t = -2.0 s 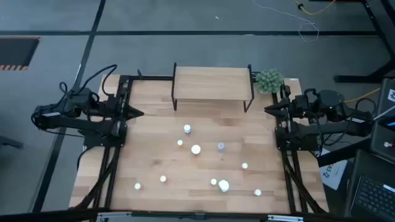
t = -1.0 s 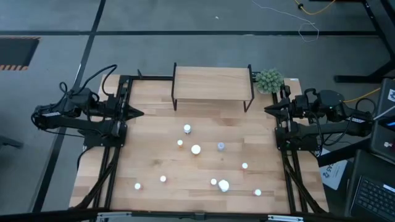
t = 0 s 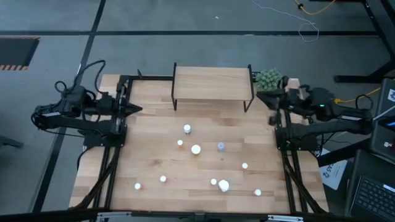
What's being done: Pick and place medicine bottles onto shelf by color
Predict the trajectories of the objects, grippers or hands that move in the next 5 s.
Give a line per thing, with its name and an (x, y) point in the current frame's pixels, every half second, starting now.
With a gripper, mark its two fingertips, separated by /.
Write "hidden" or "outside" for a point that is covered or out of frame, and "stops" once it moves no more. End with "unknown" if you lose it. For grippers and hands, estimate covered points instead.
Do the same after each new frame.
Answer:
robot's left gripper: (143, 107)/(143, 107) (140, 80)/(140, 80) (166, 106)/(166, 106) (176, 119)/(176, 123) (180, 129)/(180, 134) stops
robot's right gripper: (254, 93)/(254, 91) (238, 78)/(239, 77) (225, 99)/(225, 97) (221, 120)/(221, 118) (228, 135)/(228, 133) (230, 124)/(230, 123) (228, 124)/(228, 123) (227, 132)/(230, 123) (240, 155)/(245, 144) (243, 169)/(248, 159) (247, 166)/(252, 155)

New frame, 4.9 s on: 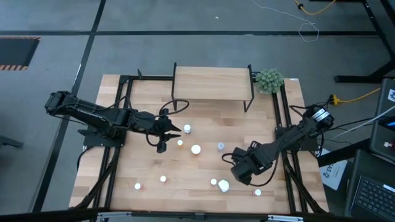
robot's right gripper: (244, 168)/(249, 158) (251, 168)/(254, 156) (256, 165)/(260, 154) (245, 175)/(249, 165) (242, 174)/(247, 165) (243, 171)/(248, 162) (241, 169)/(247, 160) (243, 168)/(246, 162) (243, 166)/(245, 162) (236, 154)/(237, 149) (229, 110)/(231, 105)

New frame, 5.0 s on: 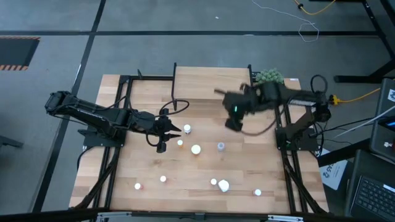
robot's right gripper: (229, 110)/(231, 105) (236, 75)/(238, 71) (232, 74)/(235, 70) (229, 77)/(232, 73) (230, 78)/(232, 75) (229, 78)/(232, 75) (229, 79)/(232, 74) (229, 69)/(232, 64) (224, 84)/(226, 80) (231, 123)/(231, 117) (243, 158)/(244, 150)

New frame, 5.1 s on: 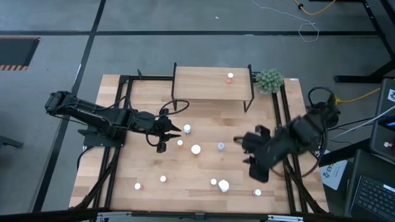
robot's right gripper: (244, 163)/(246, 155) (253, 184)/(257, 179) (253, 191)/(257, 186) (259, 195)/(265, 192) (258, 194)/(264, 191) (256, 194)/(261, 190) stops

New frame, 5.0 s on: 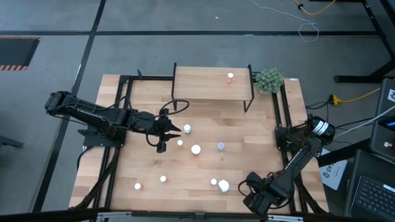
robot's right gripper: (254, 196)/(261, 190) (255, 196)/(261, 190) (256, 196)/(260, 192) (254, 183)/(258, 179) (234, 143)/(237, 138) (228, 100)/(231, 96) (239, 81)/(242, 78) (243, 87)/(245, 84) (243, 89)/(246, 85) (242, 89)/(246, 84) (239, 79)/(244, 74)

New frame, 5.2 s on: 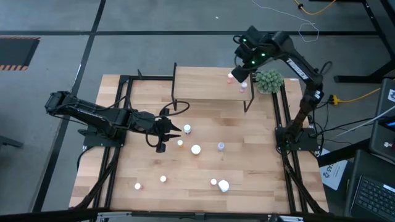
bottle with pale blue cap: (221, 147) (221, 147) (221, 147) (221, 147) (221, 147) (221, 147) (221, 147) (219, 142) (216, 125) (224, 79) (232, 54)
robot's right gripper: (236, 78)/(241, 73) (243, 104)/(245, 98) (222, 136)/(223, 129) (221, 145)/(221, 139) (218, 149)/(218, 141) (220, 152)/(220, 142) (219, 152)/(219, 142) (219, 149)/(219, 144) (209, 112)/(211, 106) (214, 62)/(218, 56) (232, 60)/(235, 56)

